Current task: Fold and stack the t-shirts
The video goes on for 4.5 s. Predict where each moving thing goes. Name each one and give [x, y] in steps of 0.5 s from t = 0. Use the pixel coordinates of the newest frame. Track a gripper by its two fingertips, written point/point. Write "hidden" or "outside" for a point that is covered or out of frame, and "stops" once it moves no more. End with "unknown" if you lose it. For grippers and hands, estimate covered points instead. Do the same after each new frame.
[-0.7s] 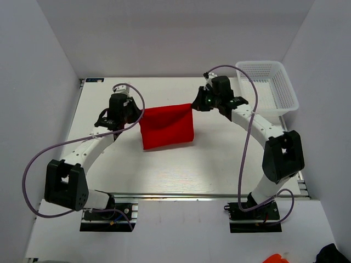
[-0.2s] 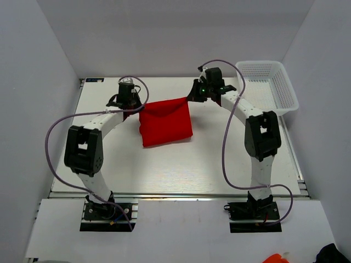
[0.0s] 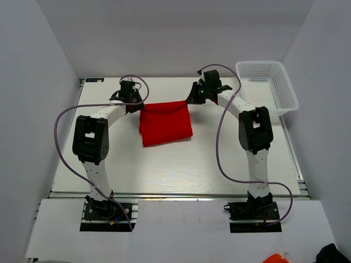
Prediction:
red t-shirt: [166, 124] [166, 124] [166, 124] [166, 124] [166, 124] [159, 120] [132, 106] [110, 96] [104, 95] [104, 95]
robot's left gripper: [138, 108]/[143, 106] [135, 110]/[149, 104] [148, 134]/[161, 129] [145, 133]/[158, 130] [135, 130]/[149, 127] [145, 125]/[146, 125] [119, 98]/[119, 98] [87, 97]/[87, 97] [78, 93]/[93, 91] [97, 88]/[113, 84]
robot's right gripper: [186, 102]/[187, 102] [180, 103]/[191, 105] [174, 130]/[183, 133] [179, 130]/[187, 132] [190, 131]/[200, 128] [197, 138]/[208, 135] [199, 134]/[211, 131] [201, 127]/[213, 126] [202, 126]/[214, 124] [202, 130]/[214, 128]

